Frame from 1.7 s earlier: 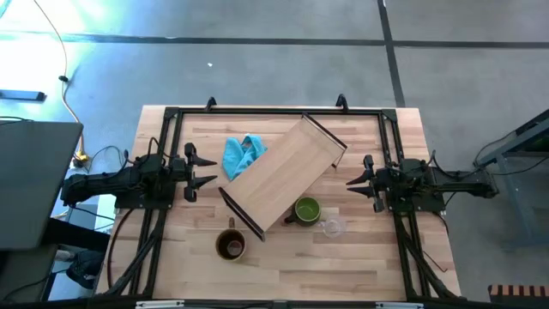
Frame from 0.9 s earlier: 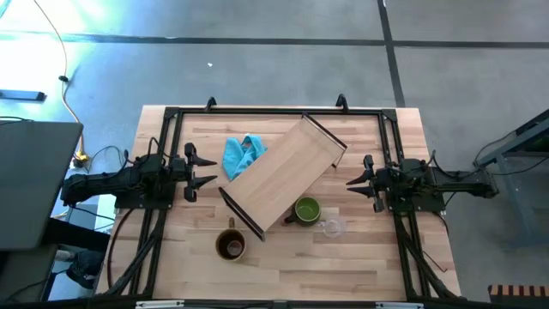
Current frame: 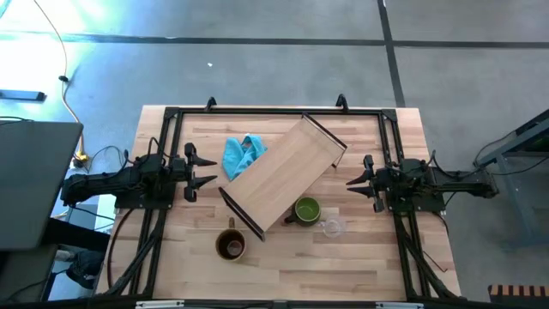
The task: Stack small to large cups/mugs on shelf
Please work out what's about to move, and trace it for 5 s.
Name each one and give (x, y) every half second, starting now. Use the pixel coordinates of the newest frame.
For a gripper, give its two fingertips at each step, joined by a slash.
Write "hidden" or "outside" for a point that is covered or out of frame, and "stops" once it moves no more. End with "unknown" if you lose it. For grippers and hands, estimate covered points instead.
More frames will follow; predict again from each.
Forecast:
robot's left gripper: (217, 165)/(217, 176) (217, 165)/(217, 176) (217, 165)/(217, 176) (217, 165)/(217, 176) (217, 165)/(217, 177) (206, 162)/(201, 172) (188, 156)/(179, 166) (191, 157)/(183, 167) (192, 158)/(184, 169) (192, 151)/(184, 159) (199, 153)/(192, 160)
robot's right gripper: (347, 189)/(346, 185) (347, 189)/(346, 185) (347, 189)/(346, 185) (347, 189)/(346, 185) (347, 185)/(346, 181) (357, 170)/(356, 166) (370, 162)/(368, 160) (363, 166)/(361, 163) (363, 166)/(361, 163) (362, 167)/(361, 164) (359, 174)/(357, 172)

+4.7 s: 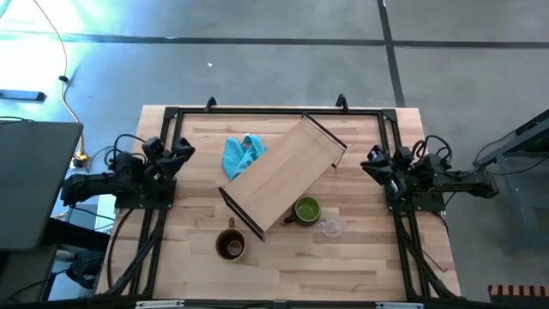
robot's left gripper: (195, 150)/(188, 158) (199, 158)/(191, 165) (200, 158)/(191, 165) (200, 158)/(191, 164) (203, 159)/(195, 166) (207, 162)/(200, 168) stops
robot's right gripper: (362, 168)/(361, 165) (357, 178)/(355, 176) (351, 202)/(348, 200) (339, 217)/(338, 214) (336, 225)/(336, 221) (335, 235)/(336, 231) (343, 222)/(346, 220) (344, 226)/(347, 225) stops

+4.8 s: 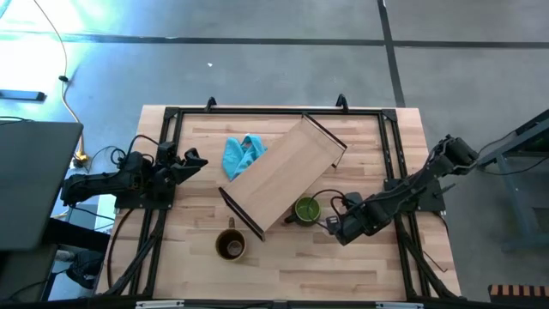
small clear plastic cup: (333, 227) (333, 227) (333, 227) (333, 227) (333, 227) (333, 228) (335, 230) (338, 231) (342, 232) stops

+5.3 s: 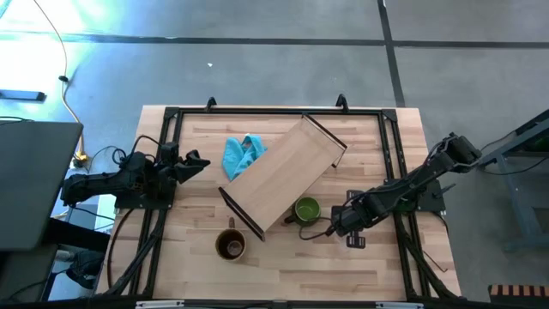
robot's right gripper: (347, 225)/(347, 225) (343, 228)/(343, 227) (348, 228)/(349, 222) (346, 229)/(348, 223) (349, 227)/(352, 223) (354, 235)/(360, 233) (355, 241)/(360, 240) (355, 238)/(358, 238) stops

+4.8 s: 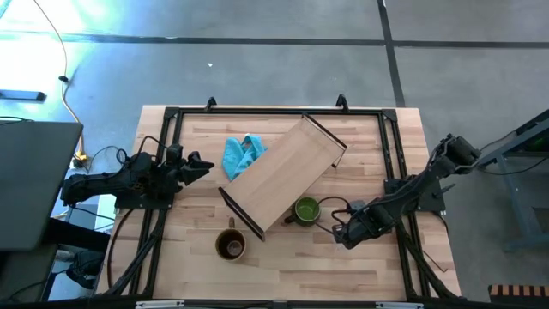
small clear plastic cup: (344, 238) (346, 237) (349, 236) (352, 233) (353, 227) (355, 215) (357, 192) (350, 174) (338, 154) (320, 139) (314, 139)
robot's right gripper: (352, 238)/(356, 237) (358, 235)/(359, 234) (360, 229)/(360, 229) (354, 220)/(354, 220) (356, 216)/(356, 216) (363, 206)/(363, 206) (362, 178)/(362, 178) (357, 160)/(357, 160) (347, 145)/(347, 145) (324, 122)/(324, 122) (321, 124)/(321, 124)

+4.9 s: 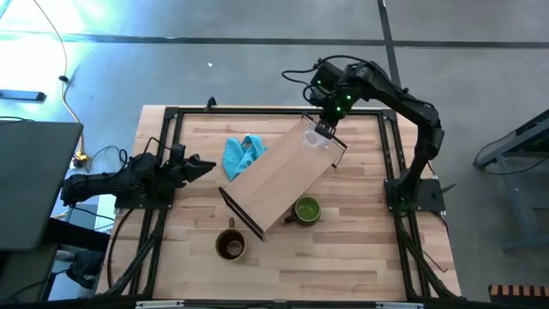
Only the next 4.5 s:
small clear plastic cup: (314, 139) (313, 141) (313, 142) (311, 145) (310, 145) (309, 147) (317, 152) stops
robot's right gripper: (321, 124)/(321, 124) (320, 126)/(320, 126) (319, 127)/(319, 127) (317, 130)/(317, 130) (317, 129)/(317, 129) (316, 131)/(316, 131) (323, 137)/(323, 137) (332, 139)/(332, 139) (327, 138)/(327, 138) (322, 137)/(322, 137)

